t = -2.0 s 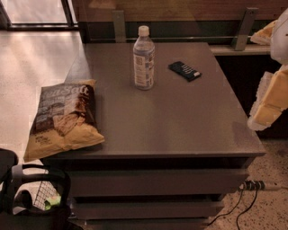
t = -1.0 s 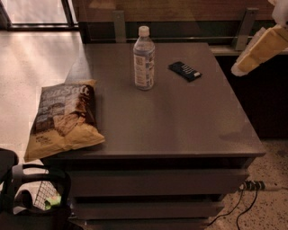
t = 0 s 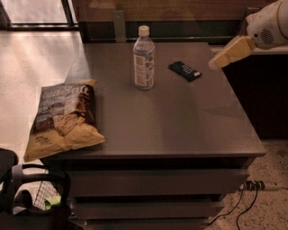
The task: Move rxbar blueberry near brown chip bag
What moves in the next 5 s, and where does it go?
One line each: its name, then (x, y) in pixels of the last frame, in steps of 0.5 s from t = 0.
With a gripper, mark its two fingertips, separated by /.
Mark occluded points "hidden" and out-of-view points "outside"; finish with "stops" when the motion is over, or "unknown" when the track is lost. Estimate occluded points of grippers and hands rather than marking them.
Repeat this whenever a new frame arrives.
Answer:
dark blue rxbar snack bar: (185, 71) (185, 71) (185, 71) (185, 71) (185, 71) (185, 71) (185, 71) (185, 71) (182, 69) (182, 68) (183, 66)
robot gripper: (212, 66)/(250, 22) (207, 66)/(243, 26) (201, 67)/(236, 31) (195, 67)/(229, 38) (189, 69)/(221, 45) (185, 72)/(215, 51) (184, 76)/(213, 58) (182, 78)/(210, 60) (185, 75)/(202, 62) (187, 73)/(199, 63) (192, 69)/(197, 63)

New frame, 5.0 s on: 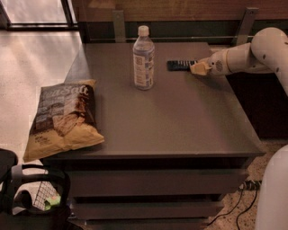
dark blue rxbar snack bar: (183, 66) (182, 66) (178, 66) (174, 67) stops
robot gripper: (192, 69)/(197, 63) (191, 69)/(196, 64) (191, 69)/(194, 65) (190, 70)/(193, 65) (186, 72)/(195, 64) (181, 77)/(199, 62) (180, 78)/(202, 62) (179, 73)/(202, 53) (175, 74)/(198, 53) (171, 77)/(192, 56) (166, 80)/(185, 59)

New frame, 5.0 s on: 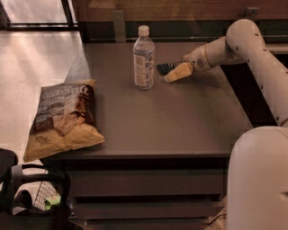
dark blue rxbar snack bar: (173, 68) (171, 67) (167, 66) (167, 66) (167, 66) (167, 66) (167, 66) (171, 61) (174, 55) (180, 54) (192, 56)
robot gripper: (166, 80)/(185, 59) (167, 77)/(183, 60) (170, 71)/(176, 62) (170, 71)/(176, 62) (170, 71)/(176, 62) (170, 71)/(176, 62) (170, 71)/(176, 62) (175, 64)/(180, 56) (179, 57)/(184, 50) (185, 56)/(189, 49) (198, 58)/(202, 51)

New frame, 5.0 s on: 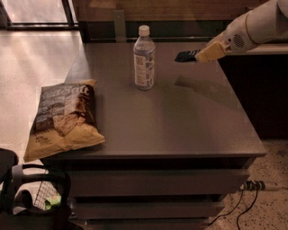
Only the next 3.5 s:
dark blue rxbar snack bar: (192, 56) (194, 68) (196, 80) (175, 91) (155, 102) (141, 109) (136, 110) (136, 108)
robot gripper: (198, 58)/(202, 51) (201, 72)/(206, 61) (203, 85)/(210, 71) (184, 96)/(189, 82) (165, 105)/(168, 90) (152, 111)/(153, 95) (147, 112)/(148, 96) (146, 109)/(147, 93)

